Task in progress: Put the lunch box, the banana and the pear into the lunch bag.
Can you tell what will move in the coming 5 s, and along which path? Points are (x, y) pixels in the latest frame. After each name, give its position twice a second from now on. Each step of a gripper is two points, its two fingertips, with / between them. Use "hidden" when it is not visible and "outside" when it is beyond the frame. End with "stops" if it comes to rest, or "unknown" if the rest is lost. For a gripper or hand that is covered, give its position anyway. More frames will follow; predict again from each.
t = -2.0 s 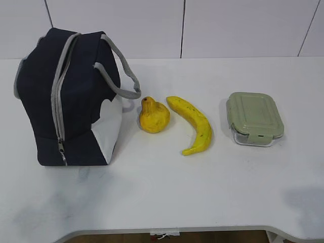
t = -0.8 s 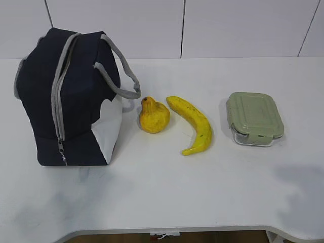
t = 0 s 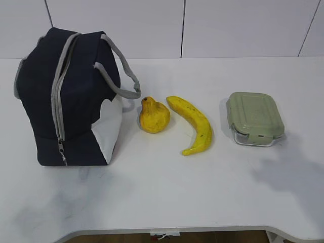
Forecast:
green-lidded lunch box: (255, 118) (255, 118) (255, 118) (255, 118) (255, 118) (255, 118) (255, 118) (255, 118) (255, 118) (252, 118) (245, 118)
robot's right gripper: outside (306, 145)/outside (274, 118)/(297, 120) (295, 101)/(317, 106) (297, 87)/(310, 99) (290, 88)/(300, 99) (286, 100)/(300, 115) (276, 109)/(288, 124) (273, 108)/(283, 124) (267, 104)/(276, 120) (254, 107)/(263, 122)

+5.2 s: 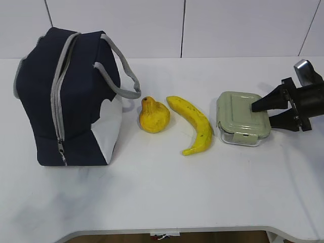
green-lidded lunch box: (243, 118) (243, 118) (243, 118) (243, 118) (243, 118) (244, 116) (248, 112) (227, 87) (199, 54) (171, 21) (129, 12)
robot's left gripper: outside outside outside outside outside outside outside outside outside outside/(17, 56) (28, 73)/(40, 72)
robot's right gripper: (253, 109)/(263, 123) (253, 109)/(262, 123) (254, 110)/(261, 122) (254, 111)/(261, 121) (254, 111)/(261, 121) (254, 110)/(261, 121) (258, 106)/(266, 118) (262, 74)/(269, 86) (217, 44)/(224, 57) (184, 0)/(192, 16) outside/(155, 1)

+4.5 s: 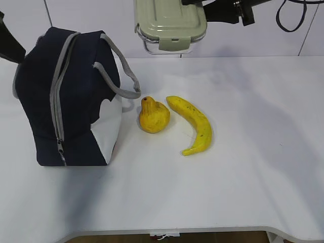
navy lunch bag: (71, 99) (72, 98) (75, 94) (83, 87) (95, 81) (103, 77) (99, 83) stops
green-lidded lunch box: (170, 20) (128, 12) (106, 5) (108, 15) (114, 38) (118, 59) (115, 77) (113, 81) (114, 82) (115, 82) (114, 84)
yellow pear: (154, 116) (154, 116) (154, 116) (156, 115) (160, 114) (164, 113) (165, 113) (166, 112) (167, 111) stops
robot's left gripper: outside/(19, 55) (29, 74)/(39, 73) (37, 64)/(38, 64) (56, 40)/(57, 40) (70, 29)/(70, 29) (90, 27)/(90, 27) (96, 47)/(97, 47) (98, 59)/(99, 58) (98, 61)/(99, 61) stops
robot's right gripper: (183, 0)/(191, 16) outside/(154, 0) outside outside/(132, 17) (129, 51)/(141, 62) (123, 42)/(135, 54) (121, 71)/(132, 81) (121, 77)/(131, 87) (118, 75)/(129, 84) (126, 76)/(139, 80) (129, 82)/(142, 85)

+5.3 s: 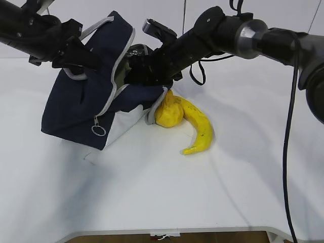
green-lidded lunch box: (112, 86) (113, 88) (113, 89) (109, 89) (106, 88) (106, 88) (106, 88) (106, 88) (106, 88) (106, 88) (111, 88)
yellow banana: (196, 123) (196, 123) (196, 123) (196, 123) (196, 123) (196, 123) (196, 123) (196, 110) (196, 82) (197, 53) (167, 33)
robot's left gripper: (98, 65)/(98, 65) (97, 69)/(98, 69) (97, 69)/(98, 69) (80, 69)/(80, 69) (75, 74)/(75, 74) (74, 74)/(75, 74) (75, 76)/(75, 75) (73, 77)/(74, 77) (73, 78)/(73, 77) (73, 78)/(73, 77) (84, 68)/(84, 68)
robot's right gripper: (129, 83)/(142, 86) (128, 82)/(147, 84) (138, 56)/(159, 57) (145, 45)/(167, 47) (174, 67)/(196, 63) (185, 99)/(207, 94) (186, 117)/(207, 111) (188, 130)/(208, 124) (196, 122)/(207, 119) (207, 78)/(220, 74) (155, 29)/(169, 35)

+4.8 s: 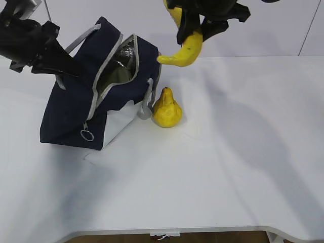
navy lunch bag: (97, 86) (100, 83) (101, 80) (99, 80) (96, 80) (97, 80) (99, 80) (93, 83) (90, 85) stops
green-lidded lunch box: (108, 88) (114, 90) (112, 93) (110, 94) (107, 96) (109, 95) (111, 94) (104, 92) (99, 91) stops
yellow banana: (184, 32) (141, 34) (129, 58) (121, 69) (113, 79) (110, 88) (110, 93) (101, 95) (94, 97) stops
robot's left gripper: (80, 73)/(81, 72) (87, 61)/(88, 61) (87, 48)/(87, 47) (82, 41)/(83, 40) (82, 41)/(82, 40) (84, 45)/(84, 44) (82, 48)/(82, 47) (60, 65)/(60, 65) (55, 74)/(55, 74) stops
robot's right gripper: (178, 40)/(192, 42) (137, 36)/(149, 43) (126, 65)/(136, 72) (120, 83)/(131, 90) (108, 92)/(119, 98) (105, 79)/(123, 86) (114, 61)/(134, 65) (139, 49)/(161, 50) (169, 73)/(190, 70) (157, 78)/(177, 77) (157, 95)/(176, 93)

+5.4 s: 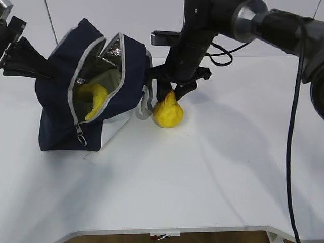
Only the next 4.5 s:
yellow banana: (94, 97) (94, 97) (96, 97) (98, 96) (101, 96) (100, 97) (98, 98) (97, 98) (98, 98) (95, 100)
yellow pear: (168, 110) (163, 89) (147, 81) (129, 76) (111, 71) (99, 70) (90, 70) (88, 70) stops
robot's left gripper: (54, 76)/(54, 75) (54, 76)/(54, 75) (54, 76)/(54, 76) (57, 71)/(57, 70) (60, 64)/(61, 64) (60, 64)/(61, 64) (58, 68)/(59, 68) stops
robot's right gripper: (160, 99)/(175, 98) (159, 81)/(170, 80) (158, 17)/(170, 18) (122, 30)/(134, 35) (108, 37)/(124, 44) (127, 40)/(148, 48) (137, 64)/(157, 71) (139, 69)/(155, 75) (136, 79)/(151, 85) (140, 82)/(141, 82)

